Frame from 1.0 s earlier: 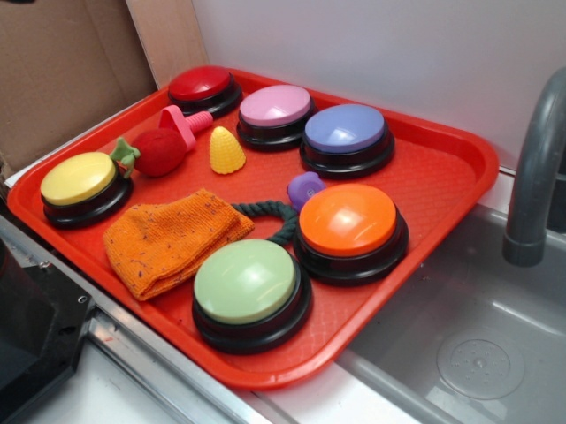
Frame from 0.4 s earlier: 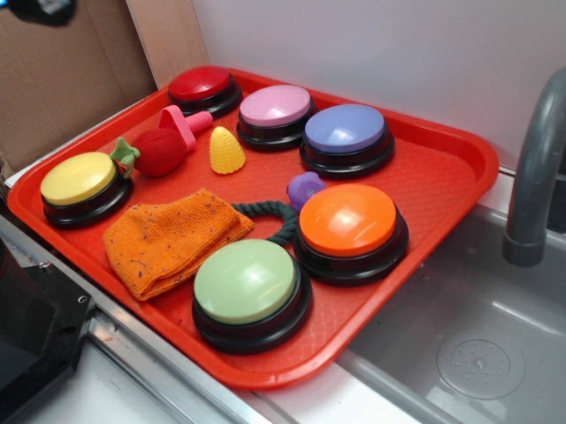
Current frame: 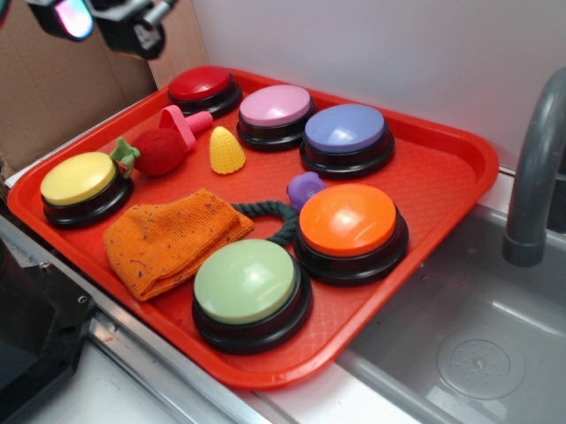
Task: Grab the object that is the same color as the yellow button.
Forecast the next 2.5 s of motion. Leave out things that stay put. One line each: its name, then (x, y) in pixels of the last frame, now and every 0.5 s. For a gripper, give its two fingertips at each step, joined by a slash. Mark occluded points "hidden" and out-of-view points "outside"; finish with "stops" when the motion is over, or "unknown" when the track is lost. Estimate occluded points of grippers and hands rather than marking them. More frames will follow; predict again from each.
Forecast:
yellow toy corn: (226, 151) (226, 151) (226, 151) (226, 151) (212, 116) (183, 23)
robot's right gripper: (90, 39)/(148, 51) (167, 87)/(222, 99) (214, 140)/(263, 159) (217, 151)/(263, 170) (210, 136)/(245, 147) (181, 21)/(223, 23)

